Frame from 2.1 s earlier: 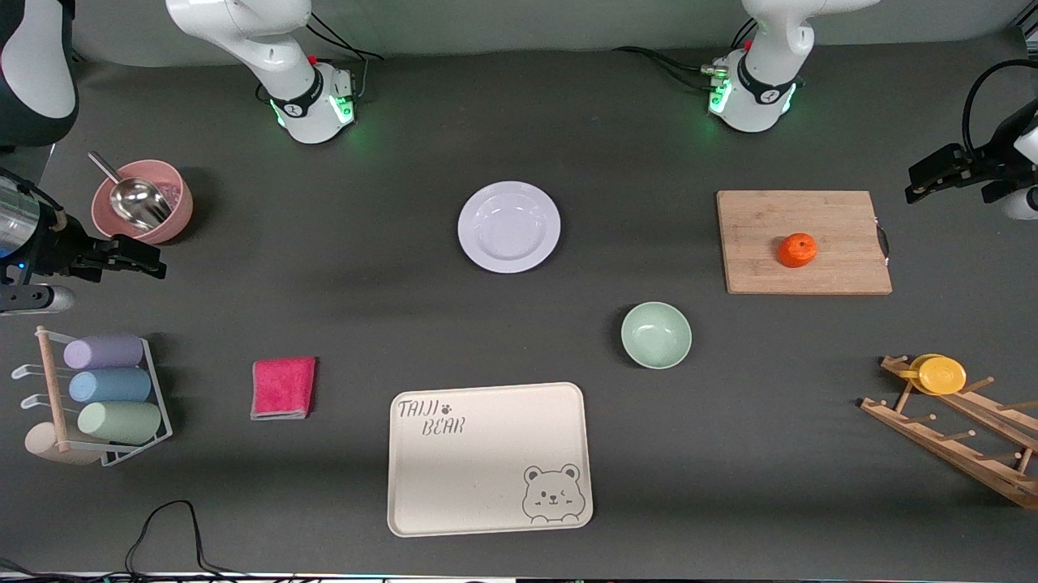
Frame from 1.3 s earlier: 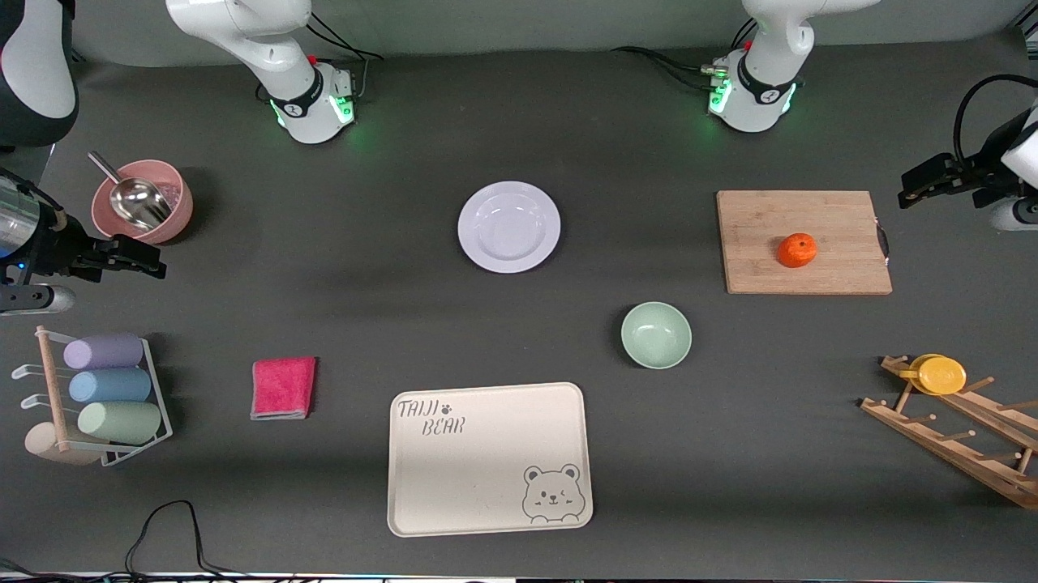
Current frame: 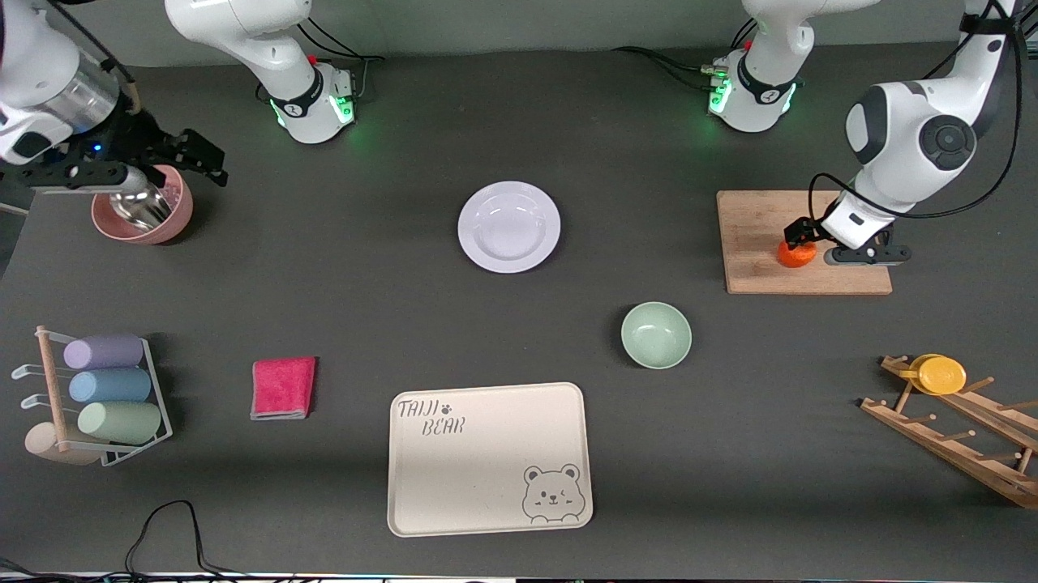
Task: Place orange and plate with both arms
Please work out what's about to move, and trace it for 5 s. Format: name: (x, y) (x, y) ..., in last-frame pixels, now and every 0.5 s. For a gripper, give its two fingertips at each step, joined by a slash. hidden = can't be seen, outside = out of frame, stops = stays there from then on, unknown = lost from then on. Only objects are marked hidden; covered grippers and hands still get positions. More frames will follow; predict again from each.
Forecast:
orange: (796, 249) (796, 249) (797, 250) (812, 249) (843, 243) (759, 222) (611, 186) hidden hidden hidden hidden
robot's left gripper: (792, 246)/(837, 245) (777, 252)/(819, 252) (782, 252)/(820, 251) (789, 256)/(819, 255) (825, 245)/(860, 244) (747, 228)/(784, 222) (597, 188)/(632, 180) (516, 200)/(547, 193) (497, 218)/(525, 211) (494, 227)/(522, 221) (490, 243)/(530, 233)
robot's right gripper: (167, 183)/(224, 182) (228, 162)/(281, 163) (254, 158)/(303, 156) (294, 187)/(326, 175) (344, 200)/(365, 182) (371, 220)/(381, 199) (389, 224)/(392, 205) (388, 233)/(392, 216) (389, 233)/(393, 218) stops

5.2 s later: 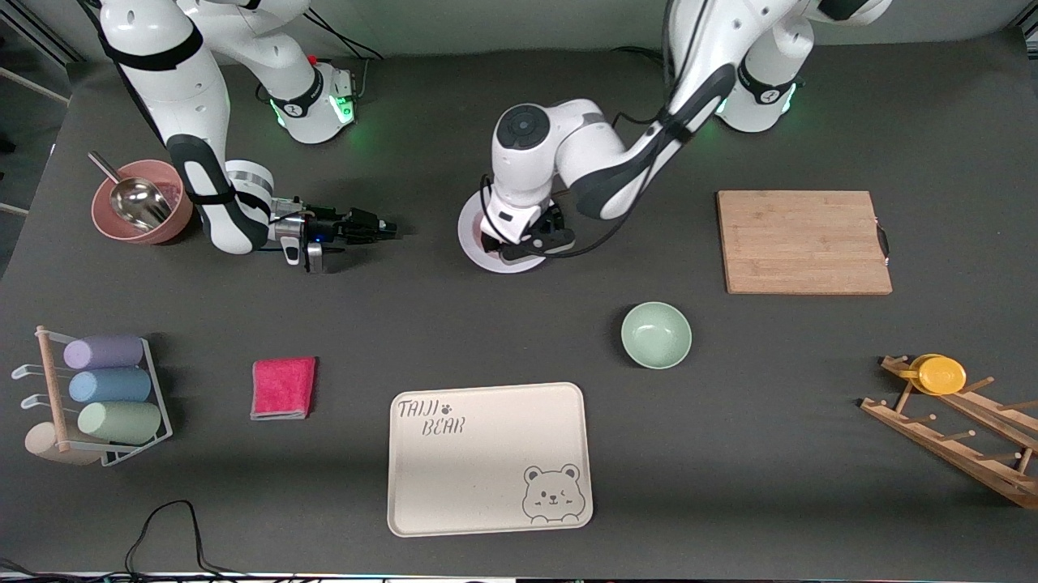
orange: hidden hidden (508, 225) (508, 226) (509, 226) (512, 226) (519, 223) (502, 261) (497, 346) (497, 406) (496, 438)
pale lavender plate: (509, 227) (509, 227) (509, 227) (510, 227) (511, 227) (514, 226) (522, 223) (504, 262) (500, 347) (500, 406) (499, 438)
robot's left gripper: (501, 252)/(543, 240) (583, 270)/(633, 249) (737, 294)/(791, 269) (868, 263)/(929, 252) (907, 197)/(969, 191) (879, 193)/(941, 190) (869, 193)/(932, 191) (867, 195)/(930, 193) (865, 197)/(928, 194) stops
robot's right gripper: (395, 233)/(397, 228) (400, 237)/(402, 231) (439, 239)/(441, 233) (466, 242)/(469, 236) (471, 241)/(473, 238) (474, 241)/(475, 240) (480, 238)/(481, 237) (460, 264)/(460, 263) (447, 359)/(447, 359) (454, 434)/(454, 434) (451, 448)/(451, 448)

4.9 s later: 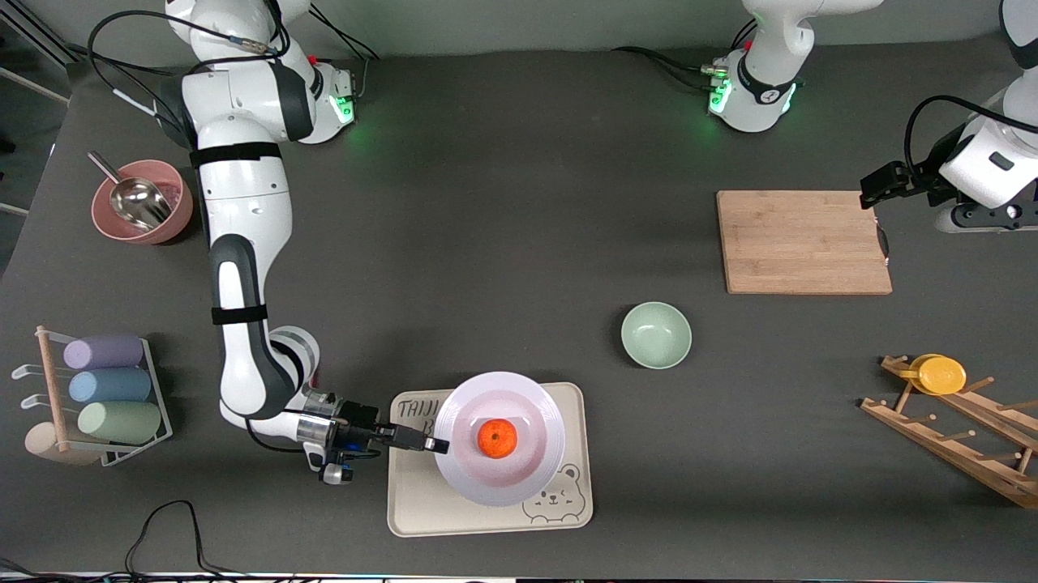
robot's right gripper: (449, 448)/(449, 448) (451, 448)/(451, 447) (454, 444)/(454, 444) (451, 445)/(454, 443) (449, 441)/(454, 438) (434, 437)/(441, 434) (373, 433)/(391, 422) (262, 423)/(298, 399) (152, 361)/(203, 341) (129, 294)/(187, 279) (113, 284)/(172, 270)

